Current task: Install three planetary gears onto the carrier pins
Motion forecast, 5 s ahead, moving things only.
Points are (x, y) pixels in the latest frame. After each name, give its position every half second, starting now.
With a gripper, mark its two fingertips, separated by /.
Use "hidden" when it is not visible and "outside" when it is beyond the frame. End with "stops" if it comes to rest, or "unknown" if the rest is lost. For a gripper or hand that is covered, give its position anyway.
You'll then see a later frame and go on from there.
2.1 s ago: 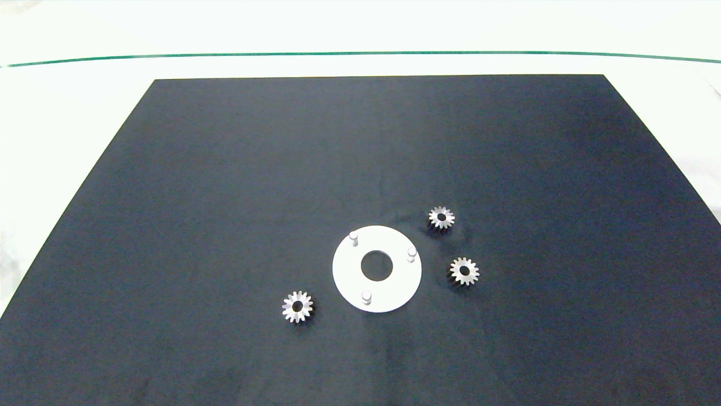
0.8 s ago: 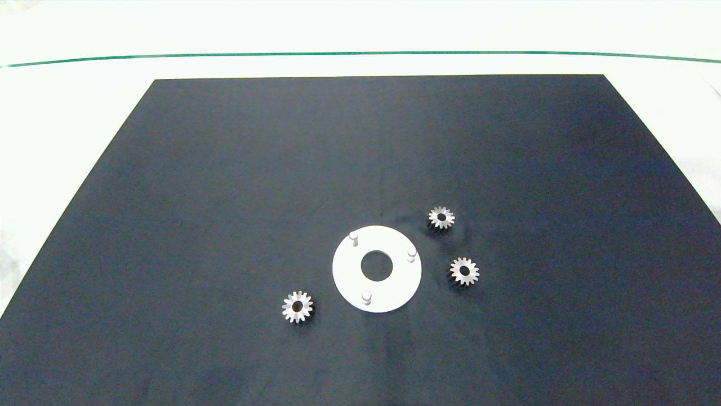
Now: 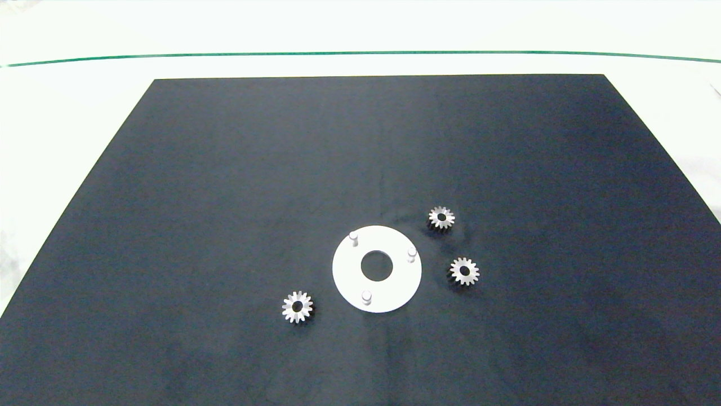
robot's left gripper: outside outside/(72, 384) outside/(70, 385) outside/(63, 391) outside/(56, 401) outside/(52, 402) outside/(51, 402) outside/(50, 400) stops
robot's right gripper: outside (640, 309)/(709, 279) (533, 306)/(581, 264) (483, 288)/(527, 250) (458, 282)/(500, 243) (448, 281)/(489, 244) (448, 281)/(485, 246) (451, 281)/(482, 251) (453, 279)/(477, 256) (455, 276)/(473, 258) (457, 273)/(469, 262)

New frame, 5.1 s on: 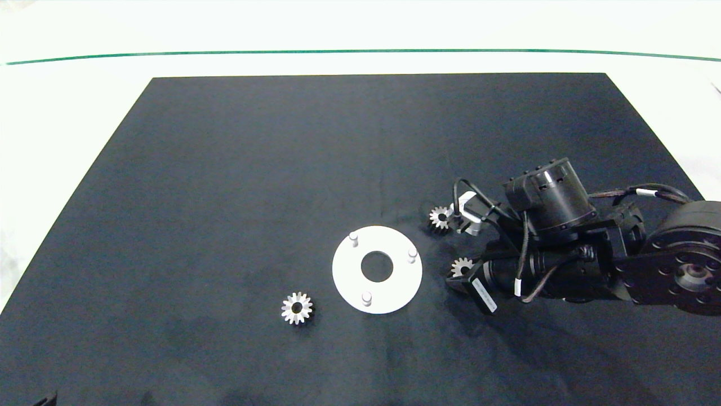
small silver gear: (463, 272) (471, 266) (460, 250) (442, 234) (428, 239) (421, 243) (419, 244) (419, 245) (418, 247) stops
robot's left gripper: outside/(45, 399) outside/(43, 401) outside outside outside outside stops
robot's right gripper: (457, 273)/(469, 263) (463, 265)/(471, 258) (464, 236)/(473, 228) (438, 234)/(447, 226) (424, 239)/(432, 231) (418, 243)/(426, 235) (415, 244)/(423, 236) (416, 245)/(424, 237) (415, 247)/(423, 239) (413, 248)/(421, 240) (409, 243)/(418, 236)

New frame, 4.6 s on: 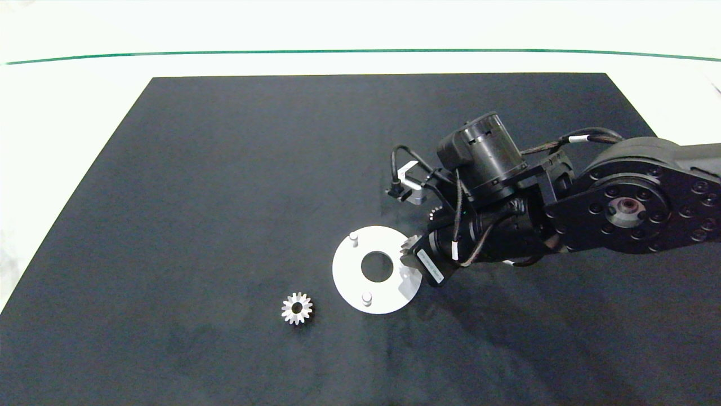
robot's right gripper: (412, 248)/(421, 240) (409, 243)/(417, 236) (409, 245)/(417, 238) (393, 264)/(436, 224) (394, 262)/(437, 222) (426, 222)/(473, 191) (434, 212)/(482, 186) (431, 219)/(477, 195) (430, 225)/(474, 201) (435, 225)/(472, 205) (436, 222)/(465, 207)

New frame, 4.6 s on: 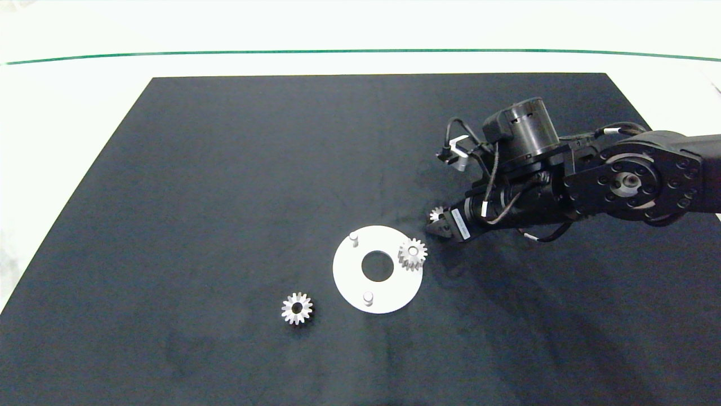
small silver gear: (442, 219) (443, 218) (444, 217) (445, 217) (446, 211) (432, 194) (388, 204) (367, 216) (361, 223) (358, 228) (356, 231)
robot's right gripper: (435, 223)/(470, 204) (436, 222)/(464, 207) (438, 221)/(459, 210) (441, 221)/(455, 214) (444, 217)/(454, 211) (435, 198)/(447, 191) (383, 209)/(394, 200) (363, 222)/(374, 214) (361, 227)/(372, 218) (356, 231)/(367, 222) (356, 233)/(366, 225)

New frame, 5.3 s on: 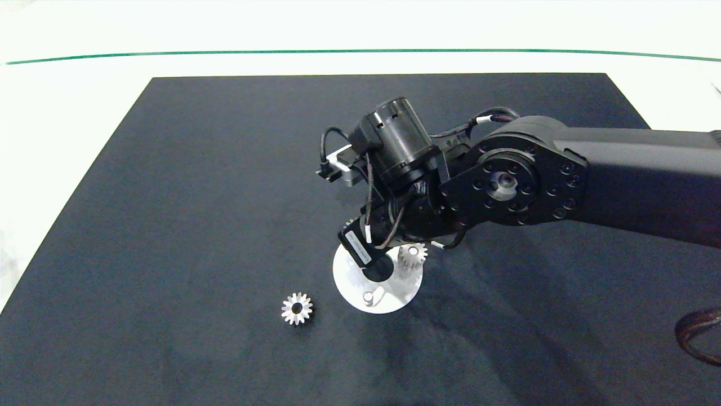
robot's right gripper: (355, 234)/(366, 225) (352, 232)/(363, 224) (353, 232)/(364, 224) (353, 232)/(364, 224) (354, 232)/(365, 224) (353, 234)/(364, 225) (351, 236)/(362, 228) (350, 237)/(361, 229) (349, 238)/(360, 230) (353, 237)/(363, 229) (333, 252)/(381, 216)

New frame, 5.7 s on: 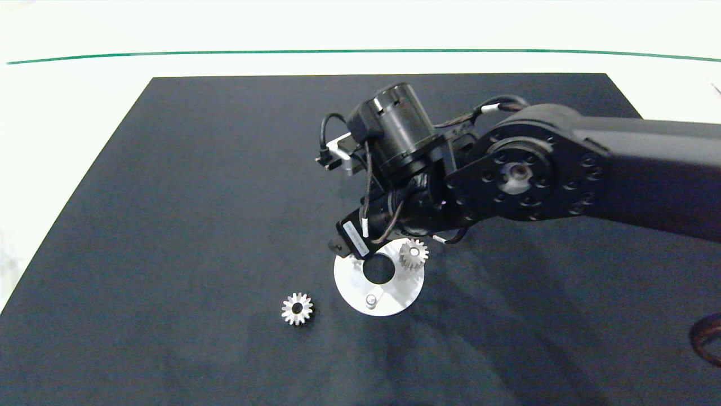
robot's left gripper: outside outside (59, 295)/(133, 342) (204, 290)/(263, 332) (247, 293)/(306, 329) (277, 293)/(331, 336) (283, 286)/(331, 332) (283, 289)/(324, 327) (287, 292)/(319, 324) (291, 296)/(317, 321) (295, 300)/(313, 318)
robot's right gripper: (336, 237)/(386, 202) (445, 196)/(510, 156) outside outside stops

